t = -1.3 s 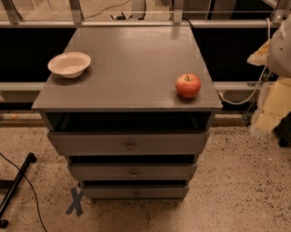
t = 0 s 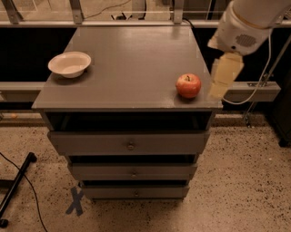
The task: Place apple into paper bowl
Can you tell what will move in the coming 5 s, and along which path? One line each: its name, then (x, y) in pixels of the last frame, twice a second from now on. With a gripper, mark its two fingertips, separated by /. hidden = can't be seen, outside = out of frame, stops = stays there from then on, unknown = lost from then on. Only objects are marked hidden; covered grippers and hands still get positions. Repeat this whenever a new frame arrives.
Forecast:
red apple: (188, 86) (188, 86) (188, 86) (188, 86) (188, 86) (188, 85) (193, 80) (177, 60) (159, 46) (145, 38) (133, 44)
robot gripper: (213, 99)/(209, 45) (194, 93)/(195, 47) (186, 94)/(187, 51) (183, 97)/(184, 57) (182, 97)/(184, 64) (183, 96)/(184, 71) (188, 92)/(190, 69) (173, 74)/(173, 48) (155, 60)/(153, 34) (141, 53)/(140, 26) (129, 58)/(127, 32)

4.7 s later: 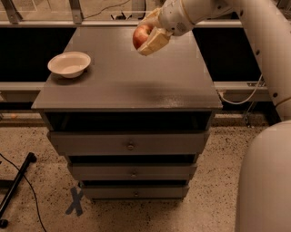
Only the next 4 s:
red apple: (145, 38) (126, 47) (102, 50) (80, 49) (67, 51) (61, 52) (59, 53) (62, 58) (65, 63)
robot gripper: (141, 53)/(140, 26) (122, 61)/(121, 35) (98, 63)/(96, 38) (77, 63)/(75, 38) (63, 64)/(61, 39) (57, 65)/(55, 41) (55, 66)/(53, 41) (60, 69)/(57, 33) (64, 72)/(61, 25)

